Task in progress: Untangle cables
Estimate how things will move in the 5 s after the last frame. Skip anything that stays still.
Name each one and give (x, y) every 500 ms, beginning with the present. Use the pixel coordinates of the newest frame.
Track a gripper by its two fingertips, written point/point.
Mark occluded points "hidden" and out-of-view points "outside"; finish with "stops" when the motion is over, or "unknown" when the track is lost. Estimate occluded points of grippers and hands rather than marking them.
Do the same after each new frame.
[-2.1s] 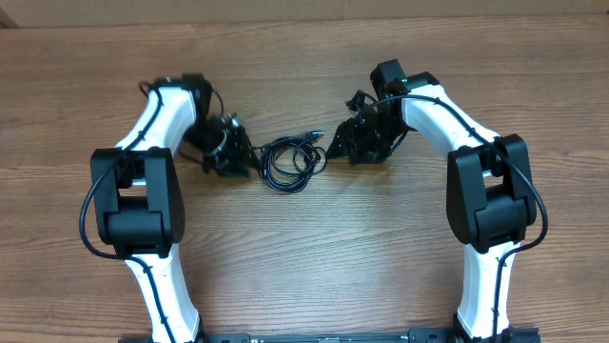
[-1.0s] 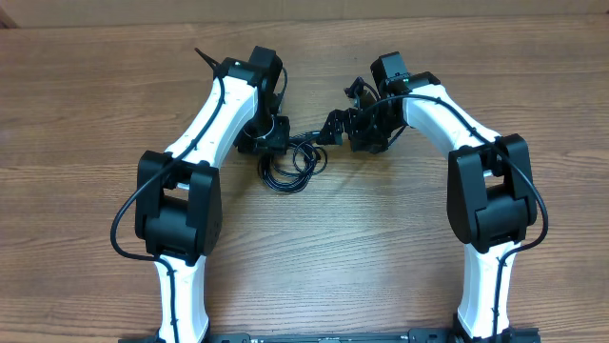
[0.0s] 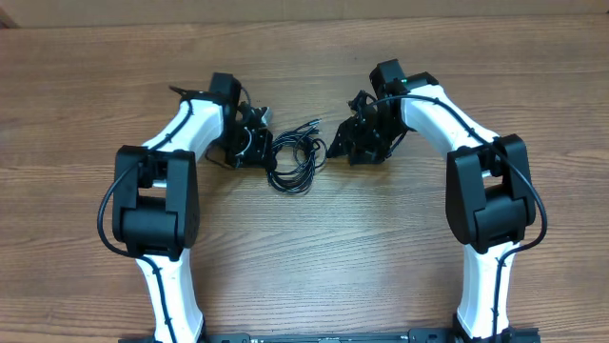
black coiled cable: (293, 163) (294, 165) (296, 168) (294, 166) (297, 159) (301, 160) (305, 162) (308, 158) (308, 152) stops
thin black cable: (300, 156) (302, 159) (308, 161) (316, 157) (314, 151) (312, 152) (314, 155) (316, 153) stops
robot's left gripper: (275, 165)/(275, 165) (277, 168)/(277, 168) (277, 171)/(277, 171) (275, 171)/(275, 171) (282, 159)/(282, 159) (290, 163)/(290, 163) (300, 166)/(300, 166) (298, 154)/(298, 154) (289, 150)/(289, 150) (282, 155)/(282, 155) (289, 156)/(289, 156)
robot's right gripper: (330, 157)/(349, 162) (326, 164)/(345, 167) (355, 165)/(371, 168) (385, 148)/(402, 150) (369, 148)/(387, 152) (344, 147)/(359, 152) (344, 146)/(353, 147) (350, 143)/(350, 143) (347, 143)/(354, 144) (345, 138)/(353, 142) (328, 137)/(339, 143)

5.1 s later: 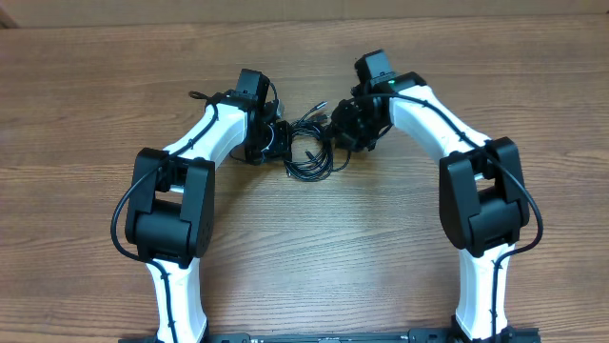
thin black cable: (316, 149) (317, 149) (318, 150) (320, 150) (320, 150) (319, 150) (318, 150) (315, 150) (311, 150) (308, 148) (304, 144)
robot's right gripper: (326, 138)/(336, 145) (327, 128)/(336, 135) (325, 133)/(332, 139) (337, 136)/(337, 136) (355, 118)/(369, 124) (324, 133)/(336, 142) (320, 131)/(330, 140) (311, 121)/(320, 130) (309, 120)/(316, 129) (300, 115)/(305, 123) (295, 110)/(298, 116)

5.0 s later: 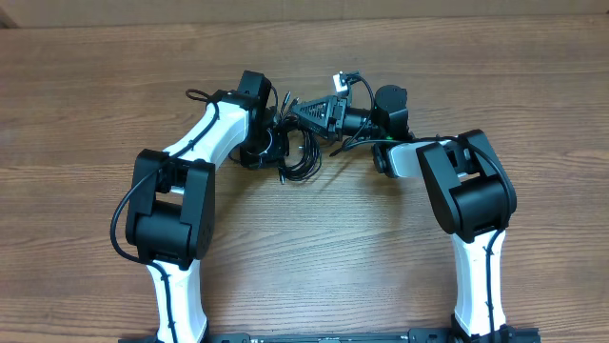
robot's right gripper: (295, 110)/(298, 116) (298, 107)/(299, 112) (345, 80)/(344, 85) (313, 138)/(316, 147) (316, 136)/(320, 144) (316, 133)/(320, 141) (305, 121)/(309, 129) (310, 112)/(312, 118) (299, 125)/(301, 129) (300, 122)/(300, 122) (344, 78)/(344, 78)

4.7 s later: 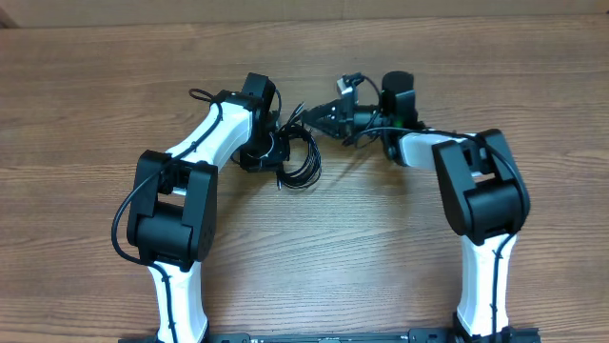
robot's left gripper: (279, 169)/(279, 169) (280, 170)/(281, 170) (280, 170)/(281, 170) (279, 171)/(281, 170) (279, 171)/(281, 170) (280, 171)/(281, 170) (280, 171)/(281, 171) (279, 171)/(280, 171) (282, 170)/(283, 170) (287, 160)/(287, 160) (276, 173)/(277, 173)
robot's right gripper: (308, 116)/(308, 117) (360, 65)/(360, 65) (341, 124)/(346, 133) (323, 139)/(332, 148) (318, 130)/(325, 138) (310, 133)/(313, 137) (294, 122)/(294, 122) (298, 116)/(298, 116) (305, 112)/(305, 112) (307, 89)/(307, 89) (352, 21)/(352, 21)

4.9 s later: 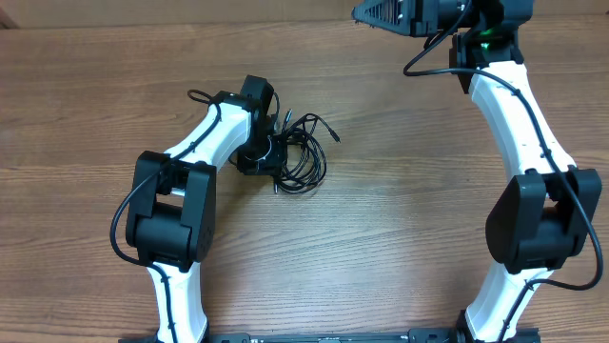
thin black cable: (305, 149) (305, 155) (304, 156) (304, 156) (304, 156) (300, 156) (299, 155) (298, 152) (298, 149) (303, 133) (313, 119)
robot's left gripper: (276, 173)/(277, 173) (260, 152)/(276, 148) (255, 144)/(272, 141) (260, 159)/(276, 157) (262, 160)/(274, 158) (264, 162)/(270, 161) (265, 166)/(269, 165) stops
robot's right gripper: (355, 16)/(355, 16) (352, 26)/(346, 27) (342, 60)/(346, 74) (321, 119)/(343, 123) (319, 144)/(337, 149) (309, 147)/(318, 152) (310, 128)/(319, 134) (303, 129)/(307, 132) (297, 130)/(297, 130) (313, 100)/(313, 100) (342, 81)/(342, 81)

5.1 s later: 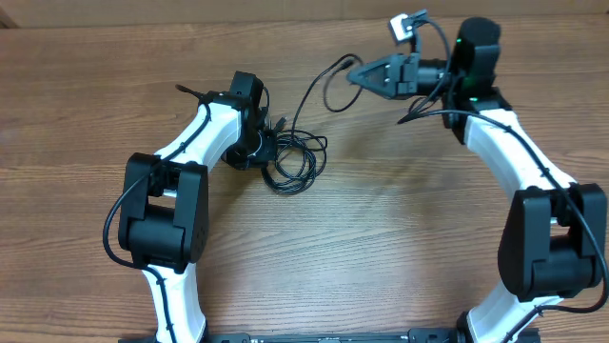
black coiled cable: (288, 163) (286, 165) (274, 164) (283, 165) (295, 165) (303, 165) stops
thin black cable: (315, 116) (343, 101) (340, 95) (374, 100) (401, 107) (409, 128) (395, 157) (392, 163) stops
robot's left gripper: (263, 165)/(264, 165) (261, 168)/(261, 168) (248, 170)/(251, 169) (247, 169)/(255, 166) (236, 167)/(274, 156) (236, 167)/(274, 156) (236, 166)/(273, 156) (235, 165)/(273, 153) stops
robot's right gripper: (353, 76)/(353, 76) (408, 46)/(408, 46) (439, 10)/(439, 10) outside outside (518, 26)/(518, 27) (464, 90)/(481, 119) (469, 100)/(497, 126) (470, 100)/(498, 126) (470, 99)/(497, 126) (434, 128)/(442, 139)

